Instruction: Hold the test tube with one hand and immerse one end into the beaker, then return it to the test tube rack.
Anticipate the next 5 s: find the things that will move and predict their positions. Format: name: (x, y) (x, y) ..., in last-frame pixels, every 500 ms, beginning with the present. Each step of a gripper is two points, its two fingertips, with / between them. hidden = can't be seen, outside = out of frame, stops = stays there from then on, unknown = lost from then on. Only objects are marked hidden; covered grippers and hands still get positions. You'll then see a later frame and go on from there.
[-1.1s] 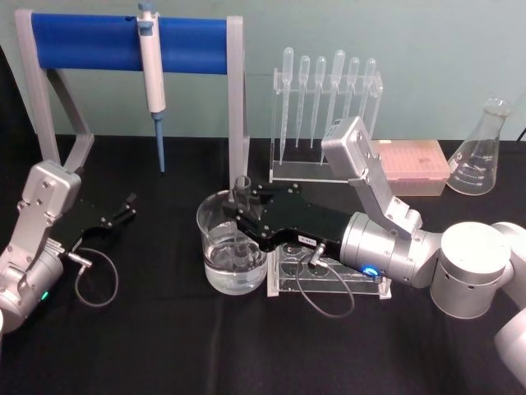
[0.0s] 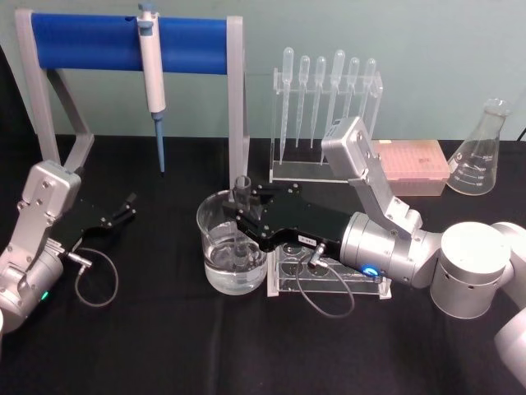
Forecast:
glass test tube: (242, 224) (242, 221) (245, 198) (254, 161) (285, 140) (319, 160) (331, 186) (334, 206) (331, 223) (329, 231) (329, 239)
right gripper: (224, 208)/(231, 194) (224, 206)/(232, 192) (228, 180)/(237, 166) (238, 140)/(249, 125) (271, 117)/(282, 102) (307, 139)/(318, 123) (319, 167)/(330, 152) (321, 189)/(331, 174) (318, 206)/(328, 192) (316, 215)/(326, 201) (311, 223)/(328, 196)

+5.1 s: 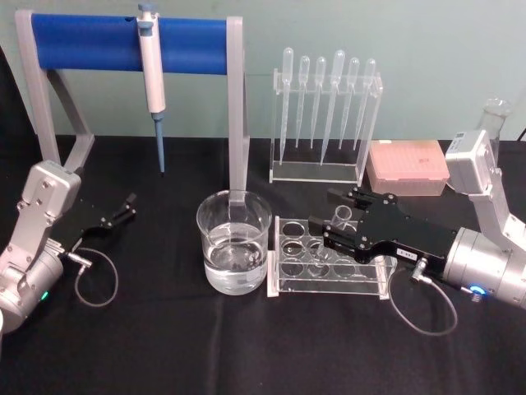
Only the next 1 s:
right gripper: (310, 225)/(329, 194) (334, 166)/(371, 133) (388, 144)/(442, 127)

